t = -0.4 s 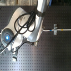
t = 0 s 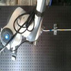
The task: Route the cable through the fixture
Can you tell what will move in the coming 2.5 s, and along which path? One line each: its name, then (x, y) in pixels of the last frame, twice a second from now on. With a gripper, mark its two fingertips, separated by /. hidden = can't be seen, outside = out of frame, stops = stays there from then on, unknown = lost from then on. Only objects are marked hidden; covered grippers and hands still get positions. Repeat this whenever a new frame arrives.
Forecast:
white cable with colored bands: (34, 33) (34, 32) (34, 31) (34, 31) stops
robot's right gripper: (21, 37)/(21, 37) (20, 34)/(21, 34) (20, 31)/(21, 31) (20, 30)/(21, 30) (19, 30)/(20, 29) (17, 29)/(18, 28)

